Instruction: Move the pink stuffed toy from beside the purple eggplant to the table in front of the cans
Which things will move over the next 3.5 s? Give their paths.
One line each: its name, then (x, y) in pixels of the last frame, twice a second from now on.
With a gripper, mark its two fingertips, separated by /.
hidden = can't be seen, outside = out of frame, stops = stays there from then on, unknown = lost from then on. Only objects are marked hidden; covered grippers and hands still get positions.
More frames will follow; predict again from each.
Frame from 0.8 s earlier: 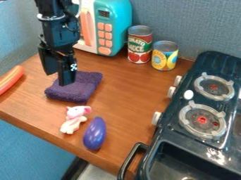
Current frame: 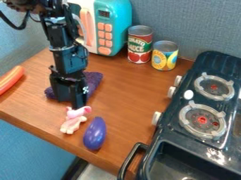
pink stuffed toy: (75, 119) (74, 120) (72, 114) (70, 93) (108, 60) (130, 69) (132, 78) (134, 88)
black robot gripper: (63, 100)/(78, 109) (60, 113)/(74, 122) (57, 116)/(68, 124) (56, 98)/(64, 101) (96, 65)/(103, 68) (119, 72)/(128, 75) (119, 74)/(133, 79) (119, 75)/(137, 82)

